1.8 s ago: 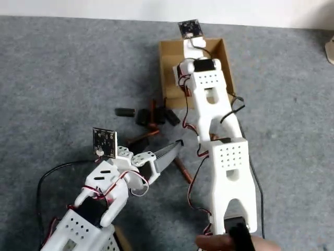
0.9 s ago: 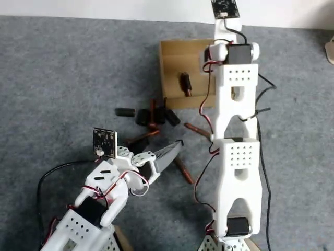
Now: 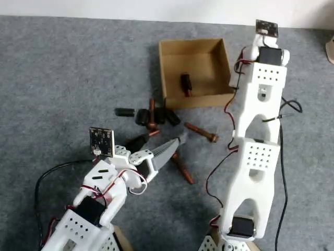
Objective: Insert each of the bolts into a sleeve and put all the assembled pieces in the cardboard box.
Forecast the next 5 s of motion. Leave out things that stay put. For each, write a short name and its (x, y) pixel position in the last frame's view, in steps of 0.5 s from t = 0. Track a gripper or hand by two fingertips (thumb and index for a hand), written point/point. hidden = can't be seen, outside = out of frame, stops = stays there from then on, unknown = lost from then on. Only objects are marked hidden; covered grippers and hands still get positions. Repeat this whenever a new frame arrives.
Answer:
left gripper: (147, 136)/(180, 138) (147, 136)/(180, 138) (147, 136)/(171, 136) (148, 143)/(164, 144) (149, 150)/(160, 149) (155, 154)/(167, 153) (166, 161)/(178, 156) (171, 165)/(184, 158) (171, 165)/(184, 158) (171, 164)/(183, 158) (172, 162)/(178, 159)
right gripper: (236, 90)/(252, 93) (236, 90)/(252, 93) (235, 101)/(249, 104) (245, 93)/(259, 95) (245, 101)/(258, 103) (234, 123)/(247, 125) (229, 127)/(242, 130) stops

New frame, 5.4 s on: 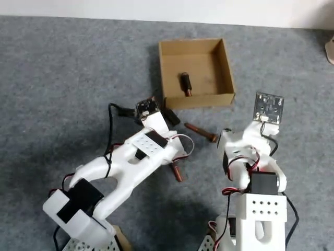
copper bolt: (173, 164) (153, 161) (133, 158) (121, 156) (119, 154) (117, 152) (113, 151) (110, 150) stops
left gripper: (168, 158)/(174, 156) (149, 154)/(156, 153) (130, 150)/(137, 150) (117, 148)/(124, 147) (115, 146)/(122, 145) (113, 144)/(119, 143) (108, 143)/(115, 142) (105, 142)/(112, 141) stops
right gripper: (226, 130)/(239, 132) (215, 135)/(228, 135) (203, 140)/(216, 138) (192, 142)/(205, 138) (181, 138)/(193, 132) (166, 129)/(178, 123) (155, 125)/(166, 118) (151, 125)/(163, 117) (151, 125)/(162, 116) (156, 123)/(168, 115) (161, 121)/(173, 114)

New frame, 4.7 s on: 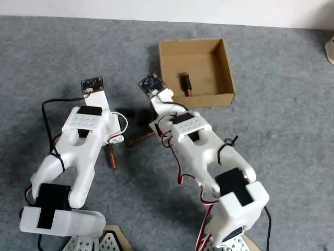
copper bolt: (110, 150) (110, 150) (110, 150) (110, 150) (110, 150) (110, 150) (110, 150) (113, 151) (114, 151) (115, 150) (120, 146)
left gripper: (105, 142)/(112, 141) (105, 142)/(112, 141) (105, 142)/(112, 141) (105, 142)/(112, 141) (105, 142)/(112, 141) (105, 142)/(112, 141) (106, 142)/(112, 141) (108, 143)/(115, 142) (110, 143)/(117, 142) (111, 142)/(118, 141) (115, 138)/(122, 136)
right gripper: (159, 122)/(171, 115) (162, 121)/(175, 114) (162, 119)/(175, 113) (162, 118)/(175, 111) (165, 119)/(178, 111) (168, 121)/(179, 114) (168, 120)/(177, 114) (169, 120)/(177, 115) (168, 123)/(177, 118) (166, 125)/(175, 119) (172, 128)/(182, 122)

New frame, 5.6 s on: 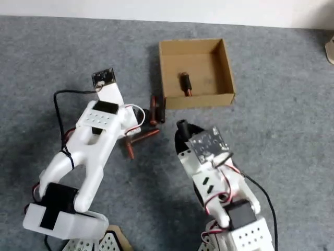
copper bolt: (126, 141) (135, 132) (144, 123) (148, 117) (151, 115) (157, 116) (162, 117) (167, 121) (171, 128) (173, 130) (175, 128)
black sleeve: (184, 130) (184, 134) (185, 138) (186, 140) (186, 141) (182, 142) (178, 144) (176, 145) (177, 145) (179, 141) (178, 135)
left gripper: (121, 134)/(127, 131) (129, 125)/(135, 122) (137, 116)/(143, 112) (140, 109)/(147, 105) (143, 105)/(150, 102) (148, 105)/(156, 101) (154, 105)/(161, 101) (159, 109)/(167, 105) (163, 117)/(171, 113) (166, 119)/(174, 115) (168, 118)/(176, 114)
right gripper: (179, 131)/(189, 126) (179, 135)/(190, 130) (179, 139)/(190, 134) (181, 140)/(191, 136) (180, 141)/(191, 137) (176, 143)/(187, 138) (172, 145)/(183, 140) (170, 146)/(181, 141) (172, 145)/(182, 140) (173, 141)/(184, 136) (173, 135)/(184, 130)

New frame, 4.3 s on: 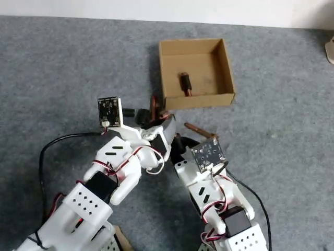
copper bolt: (173, 130) (174, 129) (176, 127) (182, 127) (193, 128) (196, 127) (201, 126) (203, 132) (203, 138) (204, 141) (204, 135)
black sleeve: (179, 144) (178, 138) (177, 132) (182, 127) (192, 125) (195, 125) (200, 124) (202, 130) (202, 136) stops
left gripper: (165, 119)/(173, 115) (167, 118)/(175, 114) (169, 117)/(178, 113) (166, 120)/(190, 121) (157, 126)/(203, 132) (153, 125)/(183, 128) (147, 118)/(157, 117) (135, 111)/(140, 110) (130, 107)/(134, 105) stops
right gripper: (173, 143)/(184, 138) (173, 137)/(184, 132) (172, 131)/(184, 127) (176, 124)/(188, 121) (185, 120)/(198, 117) (188, 121)/(201, 117) (193, 119)/(206, 117) (195, 125)/(208, 122) (195, 132)/(208, 129) (196, 135)/(208, 132) (196, 130)/(208, 127)

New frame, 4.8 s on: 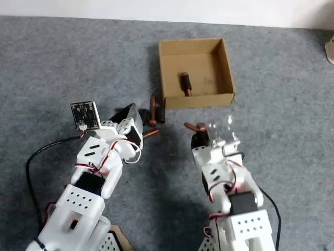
copper bolt: (204, 141) (204, 125) (204, 108) (203, 93) (201, 81) (197, 76) (198, 79) (201, 87) stops
right gripper: (196, 136)/(208, 133) (196, 121)/(208, 118) (197, 105)/(209, 103) (197, 91)/(208, 88) (194, 79)/(206, 77) (191, 75)/(202, 72) (192, 78)/(203, 75) (196, 87)/(207, 84) (195, 87)/(210, 84) (195, 87)/(211, 84) (197, 81)/(214, 78)
hand on the right: outside outside outside outside outside outside (258, 250)/(267, 245) (256, 250)/(264, 247) (232, 247)/(249, 242) (220, 248)/(240, 236) (234, 249)/(251, 240)

